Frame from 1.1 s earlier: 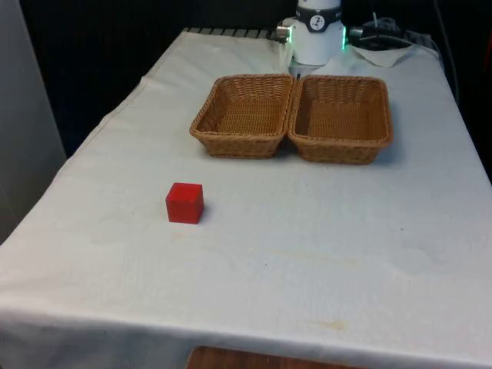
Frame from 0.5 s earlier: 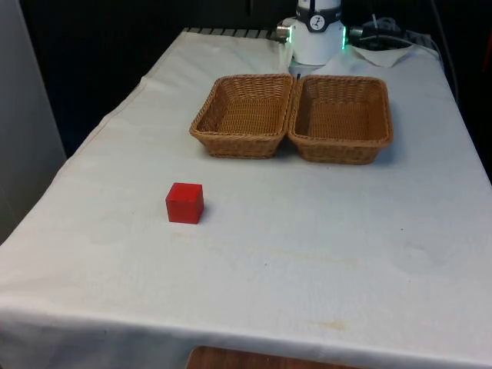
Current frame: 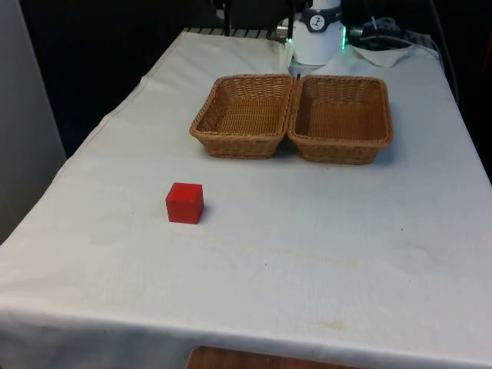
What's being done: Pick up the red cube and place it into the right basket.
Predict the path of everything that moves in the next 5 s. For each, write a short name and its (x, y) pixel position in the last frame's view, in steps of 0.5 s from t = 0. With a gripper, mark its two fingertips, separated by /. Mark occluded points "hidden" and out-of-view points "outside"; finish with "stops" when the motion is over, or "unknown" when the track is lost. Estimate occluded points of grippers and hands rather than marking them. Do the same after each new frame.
red cube: (184, 203) (184, 203) (184, 203) (184, 203) (184, 203) (184, 203) (184, 203) (188, 203) (189, 189) (187, 166) (187, 140)
black two-finger gripper: (227, 35)/(290, 38) (204, 55)/(266, 59) (180, 94)/(240, 98) (170, 128)/(228, 133) (165, 159)/(220, 164) (165, 179)/(219, 186) (165, 193)/(217, 201) (171, 198)/(211, 205) (174, 185)/(206, 190) (172, 161)/(204, 166) (172, 135)/(205, 140)

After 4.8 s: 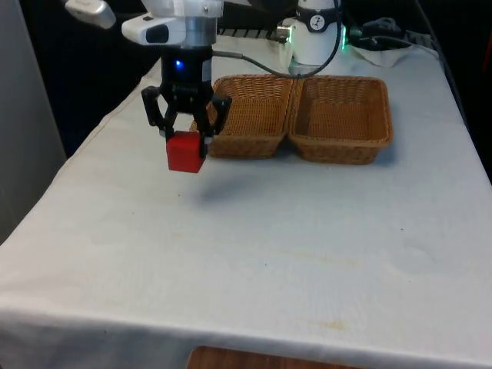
red cube: (185, 151) (190, 123) (197, 101) (209, 90) (222, 86) (235, 87) (244, 97) (245, 103) stops
black two-finger gripper: (171, 146)/(203, 151) (175, 119)/(207, 123) (182, 96)/(215, 101) (194, 86)/(226, 90) (207, 83)/(238, 85) (221, 84)/(250, 86) (230, 94)/(258, 95) (232, 100)/(259, 101) (226, 101)/(260, 102) (222, 101)/(263, 101) (229, 95)/(274, 96)

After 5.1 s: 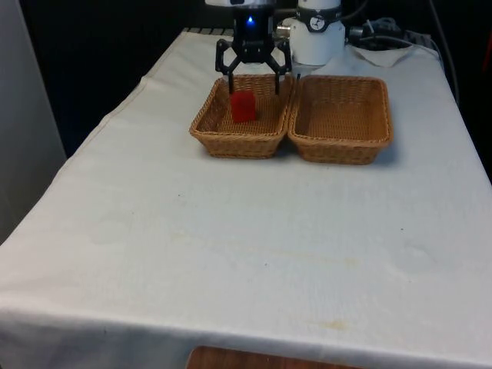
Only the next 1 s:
black two-finger gripper: (231, 94)/(277, 94) (246, 88)/(294, 88) (267, 83)/(320, 81)

